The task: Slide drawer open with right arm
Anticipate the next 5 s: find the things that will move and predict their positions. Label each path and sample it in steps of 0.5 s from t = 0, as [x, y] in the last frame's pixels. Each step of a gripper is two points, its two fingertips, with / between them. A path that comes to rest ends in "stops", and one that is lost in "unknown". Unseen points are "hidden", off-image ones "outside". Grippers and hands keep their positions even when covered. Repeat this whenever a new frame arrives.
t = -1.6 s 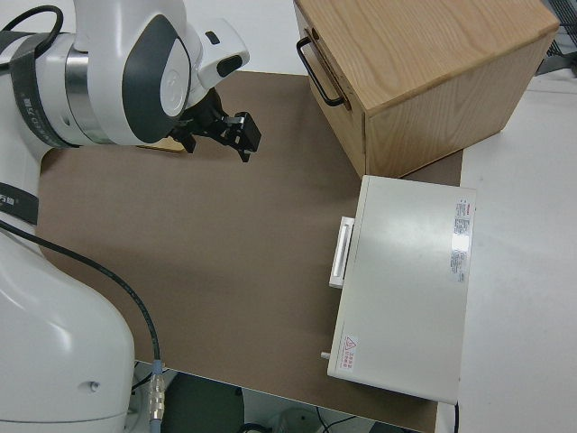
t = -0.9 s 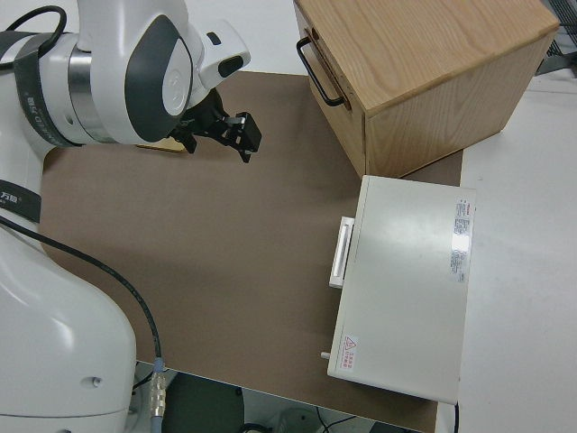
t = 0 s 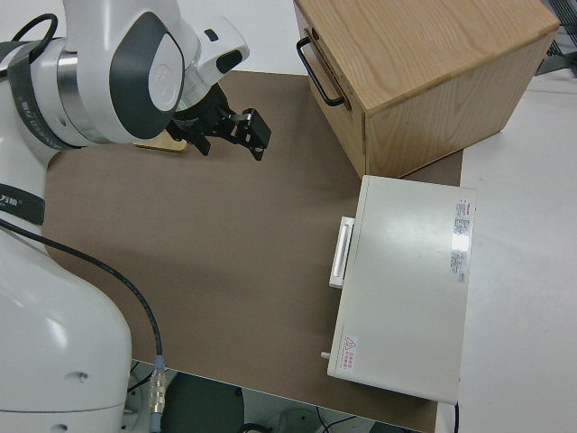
robot's right gripper: [260, 156]/[211, 152] [253, 143]/[209, 150] [257, 134]/[225, 150] [260, 108]/[238, 134] [264, 70]/[254, 106] [266, 50]/[266, 91] [283, 49]/[288, 89] [301, 51]/[308, 87] [306, 51]/[314, 85] [310, 50]/[317, 83] [318, 59]/[320, 71]

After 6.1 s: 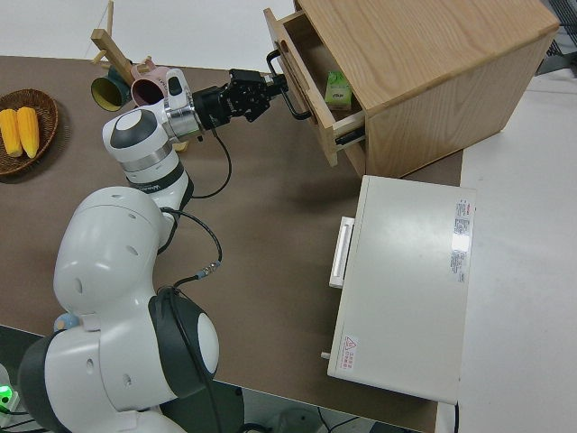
wooden drawer with black handle: [359, 62] [322, 79] [295, 90] [285, 96] [274, 101] stops
small green tissue pack: [339, 91] [301, 109] [274, 121] [263, 126] [252, 132] stops
robot's right gripper: [284, 79]/[285, 85] [244, 98]/[246, 104] [213, 113]/[216, 118] [195, 120]/[198, 126] [193, 122]/[196, 127] [177, 111]/[189, 131] [169, 110]/[185, 133] [159, 117]/[165, 139] [159, 119]/[148, 134] [177, 121]/[146, 124] [208, 122]/[166, 116]

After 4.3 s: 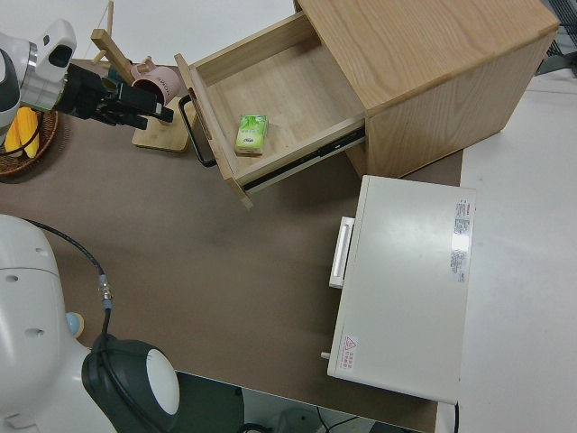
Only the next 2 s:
robot's right gripper: [173, 118]/[147, 125] [196, 122]/[158, 119] [235, 129]/[189, 121] [264, 135]/[215, 128] [284, 139]/[234, 130]

